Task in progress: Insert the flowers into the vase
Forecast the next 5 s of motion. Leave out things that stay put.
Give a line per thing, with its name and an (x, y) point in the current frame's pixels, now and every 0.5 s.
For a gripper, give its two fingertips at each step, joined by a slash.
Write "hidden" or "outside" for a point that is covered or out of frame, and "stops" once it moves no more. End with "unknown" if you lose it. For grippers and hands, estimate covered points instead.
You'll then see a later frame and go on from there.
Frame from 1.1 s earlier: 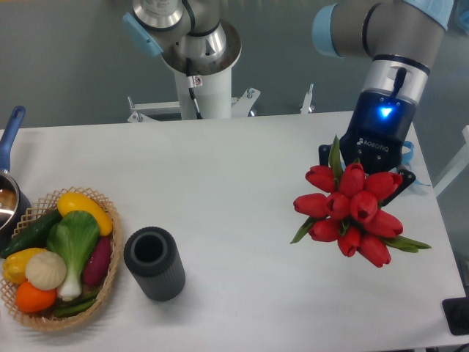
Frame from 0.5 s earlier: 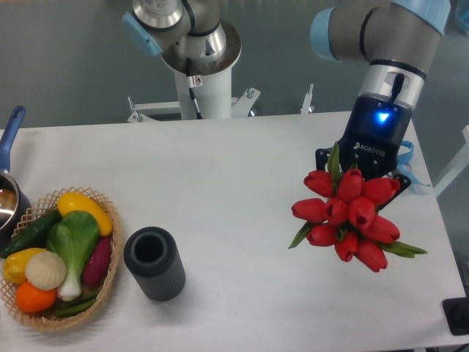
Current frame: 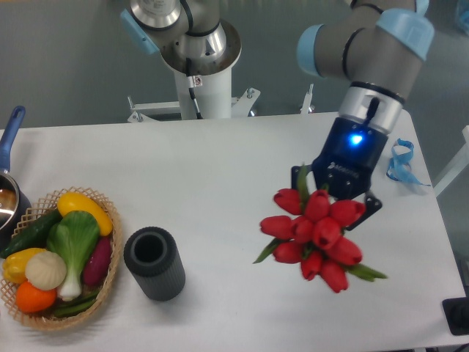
red tulip bouquet: (316, 235) (239, 230) (196, 193) (154, 156) (131, 161) (125, 180) (129, 200) (137, 219) (144, 235) (145, 243) (147, 240)
gripper: (321, 247)/(307, 241) (250, 252)/(238, 244) (183, 225)/(173, 213) (139, 178)/(132, 166) (117, 193)/(112, 180) (106, 209)/(101, 196) (114, 226)/(109, 213) (123, 238)/(118, 226) (135, 253)/(130, 241) (140, 261)/(133, 247) (156, 274)/(134, 228)

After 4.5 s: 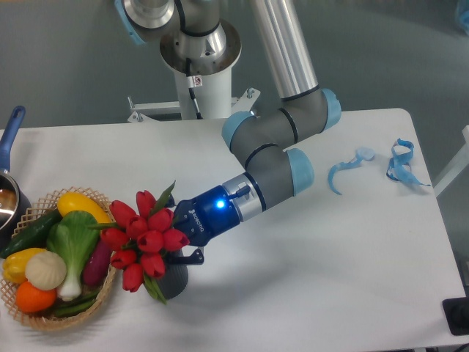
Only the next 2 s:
gripper: (140, 261)/(133, 247) (156, 274)/(134, 228) (171, 275)/(147, 233) (188, 261)/(160, 223) (191, 247)/(162, 212)

